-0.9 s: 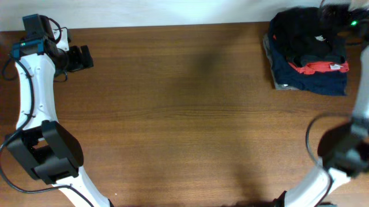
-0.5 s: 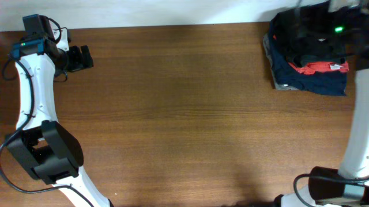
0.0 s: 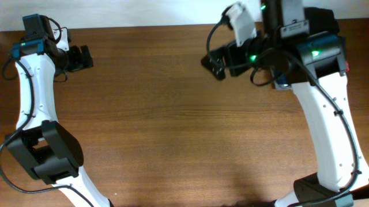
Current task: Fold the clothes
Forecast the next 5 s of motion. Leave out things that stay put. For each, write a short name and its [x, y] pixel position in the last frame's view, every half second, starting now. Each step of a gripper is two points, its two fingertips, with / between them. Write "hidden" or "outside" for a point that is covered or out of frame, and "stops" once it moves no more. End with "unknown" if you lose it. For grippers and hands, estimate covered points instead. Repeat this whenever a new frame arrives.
robot's left gripper: [65, 69]/[92, 61] [65, 69]/[92, 61] [65, 69]/[92, 61] [65, 69]/[92, 61] [65, 69]/[92, 61] [65, 69]/[92, 61] [42, 51]/[76, 43] [57, 99]/[92, 93] [71, 119]/[105, 116] [87, 125]/[120, 125] [91, 133]/[122, 132]
robot's right gripper: [203, 63]/[229, 49] [237, 35]/[272, 23] [273, 102]/[308, 98] [266, 125]/[298, 123] [266, 127]/[297, 126] stops

